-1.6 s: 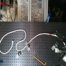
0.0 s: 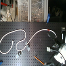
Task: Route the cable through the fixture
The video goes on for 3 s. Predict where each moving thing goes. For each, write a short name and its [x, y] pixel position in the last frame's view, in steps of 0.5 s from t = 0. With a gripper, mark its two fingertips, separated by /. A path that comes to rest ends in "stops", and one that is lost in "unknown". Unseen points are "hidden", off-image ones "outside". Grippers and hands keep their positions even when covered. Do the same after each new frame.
white cable with red band: [23, 39] [22, 39] [22, 38] stops
robot's right gripper: [56, 45]/[57, 45] [54, 43]/[54, 43] [53, 43]/[53, 42] [52, 42]/[52, 42] [51, 43]/[51, 43] [53, 43]/[53, 42] [52, 42]/[52, 41]

